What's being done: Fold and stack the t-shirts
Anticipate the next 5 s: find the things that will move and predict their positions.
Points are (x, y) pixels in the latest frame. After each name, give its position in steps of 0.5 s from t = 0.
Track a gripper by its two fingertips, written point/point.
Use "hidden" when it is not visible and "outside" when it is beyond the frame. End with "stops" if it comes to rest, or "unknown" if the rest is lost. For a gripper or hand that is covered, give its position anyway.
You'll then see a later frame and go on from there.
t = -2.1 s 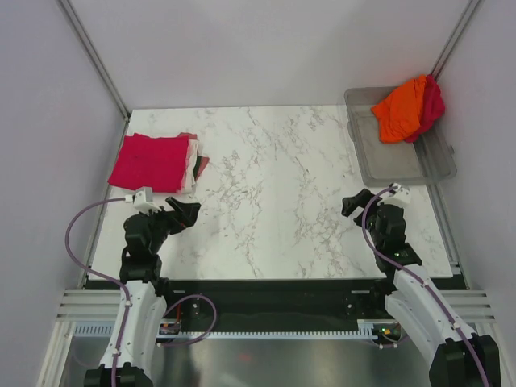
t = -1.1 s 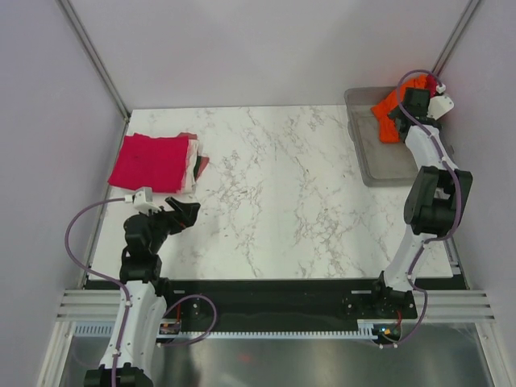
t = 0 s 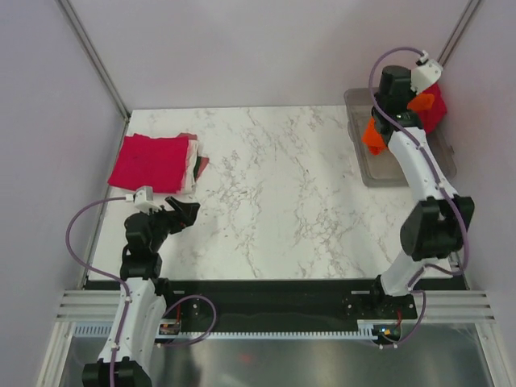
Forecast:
orange t-shirt: (393, 121) (280, 166) (262, 231) (262, 231) (262, 230) (262, 227) (265, 219) (265, 217) (267, 205) (265, 199) (262, 185)
robot's left gripper: (180, 210)/(197, 203) (180, 211)/(197, 204) (188, 213)/(205, 207) (208, 216)/(226, 213) (207, 228)/(225, 222) (210, 233)/(228, 225) (220, 243)/(233, 236) (234, 239)/(234, 239) (240, 216)/(240, 216) (240, 206)/(240, 206) (238, 152)/(238, 152)
robot's right gripper: (395, 90)/(395, 90) (330, 112)/(354, 121) (302, 197)/(319, 198) (263, 251)/(277, 242) (254, 285)/(268, 274) (271, 259)/(271, 259) (276, 249)/(276, 249) (276, 247)/(276, 247) (285, 226)/(285, 226) (287, 214)/(287, 214) (280, 171)/(280, 171)

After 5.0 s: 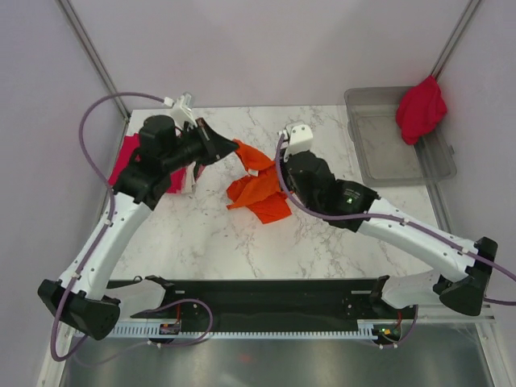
orange t-shirt: (262, 184) (268, 171) (278, 186) (273, 205) (285, 195) (351, 180) (286, 210) (272, 219) stops
robot's left gripper: (238, 145)/(238, 145) (220, 116)/(220, 116) (225, 97)/(225, 97) (233, 130)/(233, 130) (281, 165)/(281, 165) (277, 124)/(277, 124) (202, 197)/(202, 197) (189, 194)/(192, 190) (190, 189)/(210, 176) (223, 192)/(246, 186) (235, 208)/(254, 205)
robot's right gripper: (280, 164)/(280, 164) (326, 126)/(326, 126) (322, 101)/(322, 101) (298, 121)/(298, 121) (363, 126)/(363, 126) (341, 71)/(341, 71) (223, 149)/(241, 142) (295, 183)/(315, 181) (334, 223)/(354, 227) (342, 228)/(353, 232) (348, 227)/(348, 227)

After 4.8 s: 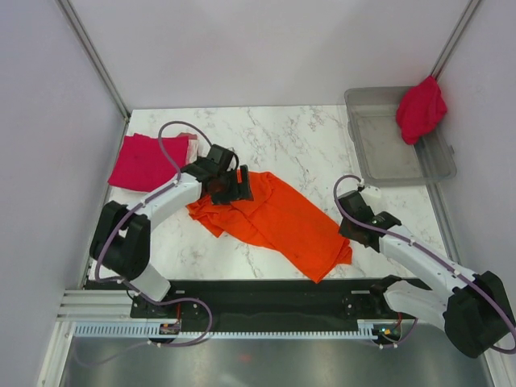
orange t-shirt: (272, 219) (272, 218) (272, 218) (270, 214) (265, 199) (271, 180) (267, 162) (238, 148) (242, 195) (264, 182) (258, 68)
robot's left gripper: (231, 203)/(252, 199) (242, 215)/(255, 214) (249, 208)/(249, 208) (243, 196)/(243, 196) (228, 138)/(228, 138) (219, 110)/(219, 110) (205, 90)/(205, 90) (140, 89)/(140, 89) (128, 77)/(128, 77) (200, 58)/(200, 58) (190, 22)/(190, 22)
robot's right gripper: (347, 230)/(347, 230) (348, 227)/(348, 227) (348, 225)/(348, 225) (351, 224)/(351, 224) (353, 180)/(353, 180) (345, 133)/(345, 133) (339, 112)/(339, 112) (368, 100)/(368, 100) (399, 117)/(399, 117) (355, 93)/(355, 93) (368, 66)/(368, 66)

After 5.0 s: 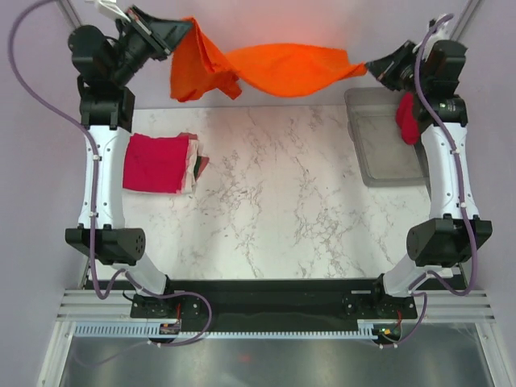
orange t-shirt: (258, 68) (270, 149) (270, 174) (272, 182) (272, 180) (273, 172) (273, 170) stops
robot's left gripper: (190, 22)/(190, 22) (213, 154)/(213, 154) (210, 210)/(210, 210) (208, 214)/(208, 214) (207, 196)/(207, 196) (206, 170)/(206, 170) (207, 153)/(207, 153) (200, 145)/(200, 145) (207, 141)/(207, 141) (196, 147)/(215, 134) (181, 173)/(200, 157)
robot's right gripper: (368, 66)/(368, 66) (345, 166)/(345, 166) (359, 203)/(359, 203) (356, 217)/(356, 217) (352, 202)/(352, 202) (355, 183)/(355, 183) (352, 180)/(352, 180) (350, 178)/(350, 178) (351, 174)/(351, 175) (344, 174)/(360, 183) (334, 198)/(346, 210)

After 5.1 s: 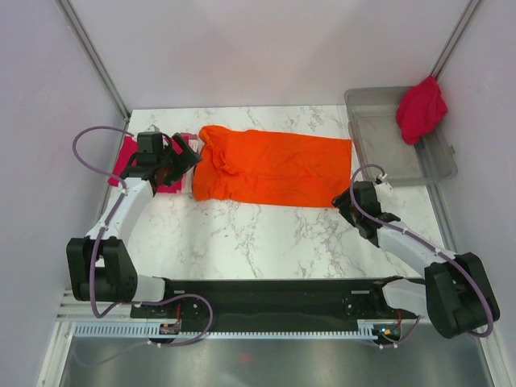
orange t-shirt: (271, 168) (279, 170) (285, 172) (285, 172) (285, 172) (285, 172) (285, 172) (285, 173) (285, 174) (284, 176) (281, 177)
stack of folded t-shirts with crimson top: (157, 164) (157, 164) (157, 164) (151, 163) (140, 163) stops
robot's left gripper: (181, 174)/(200, 158) (182, 184)/(201, 168) (203, 182)/(222, 171) (197, 171)/(216, 161) (179, 174)/(197, 162) (190, 188)/(210, 177) (206, 215)/(224, 202) (210, 212)/(223, 197) (212, 211)/(221, 197) (199, 196)/(199, 196) (187, 203)/(193, 193)
robot's right gripper: (334, 199)/(345, 210) (350, 201)/(350, 201) (358, 205)/(358, 205) (356, 204)/(356, 204) (354, 204)/(354, 204) (354, 206)/(354, 206) (354, 207)/(354, 207) (356, 210)/(356, 210) (356, 209)/(356, 209) (359, 210)/(359, 210) (359, 205)/(370, 216)

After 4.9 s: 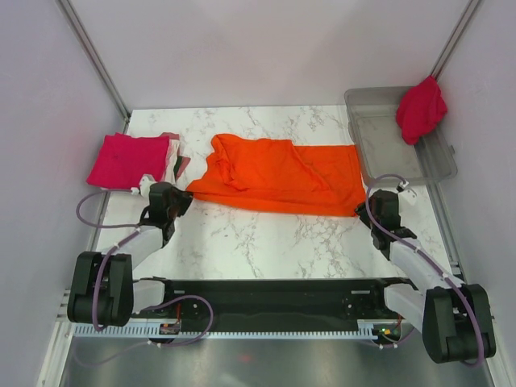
orange t-shirt: (281, 177) (281, 179) (281, 179) (281, 179) (281, 178) (276, 171) (266, 170) (251, 138) (259, 138) (265, 119) (267, 134)
robot's left gripper: (189, 195)/(191, 192) (185, 206)/(194, 192) (195, 215)/(201, 203) (201, 208)/(207, 198) (204, 202)/(204, 202) (194, 186)/(194, 186) (181, 168)/(181, 168) (132, 103)/(132, 103) (174, 101)/(174, 101) (166, 47)/(166, 47) (197, 160)/(197, 160)
robot's right gripper: (359, 205)/(368, 214) (354, 208)/(365, 219) (348, 212)/(353, 219) (353, 215)/(353, 215) (352, 214)/(352, 214) (354, 193)/(354, 193) (354, 169)/(354, 169) (385, 107)/(385, 107) (362, 111)/(362, 111) (362, 68)/(362, 68) (338, 162)/(338, 162)

